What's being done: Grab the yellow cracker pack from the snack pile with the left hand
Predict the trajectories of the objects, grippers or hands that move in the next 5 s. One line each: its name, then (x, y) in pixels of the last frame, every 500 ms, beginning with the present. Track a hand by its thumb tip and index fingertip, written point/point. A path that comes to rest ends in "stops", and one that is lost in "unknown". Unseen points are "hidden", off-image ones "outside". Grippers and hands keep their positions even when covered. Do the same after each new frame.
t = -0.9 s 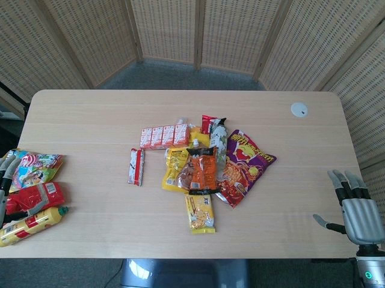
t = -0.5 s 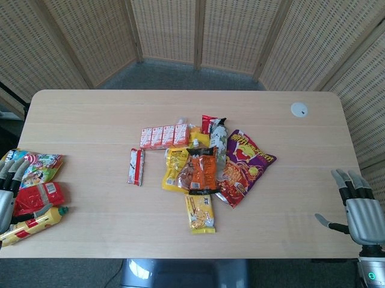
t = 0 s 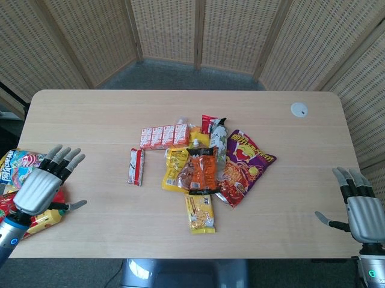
yellow cracker pack: (200, 212) (200, 212) (200, 212) (200, 212) (200, 212) (200, 212) (200, 212) (200, 212) (196, 213) (195, 209) (188, 188)
left robot hand: (86, 202)/(84, 156) (117, 214)/(140, 178) (145, 219)/(177, 196) (169, 222)/(205, 208) (176, 225)/(214, 215) (179, 227)/(216, 218) (183, 229)/(219, 220) (187, 225)/(221, 220) (189, 222)/(208, 221) (187, 218)/(206, 217) (182, 199)/(205, 196)
right robot hand: (315, 212)/(334, 169) (318, 212)/(336, 169) (323, 211)/(344, 167) (329, 210)/(353, 166) (333, 211)/(358, 166) (333, 211)/(357, 167) (334, 210)/(360, 166) (334, 210)/(361, 166) (333, 210)/(359, 166) (331, 212)/(355, 167) (328, 211)/(351, 166)

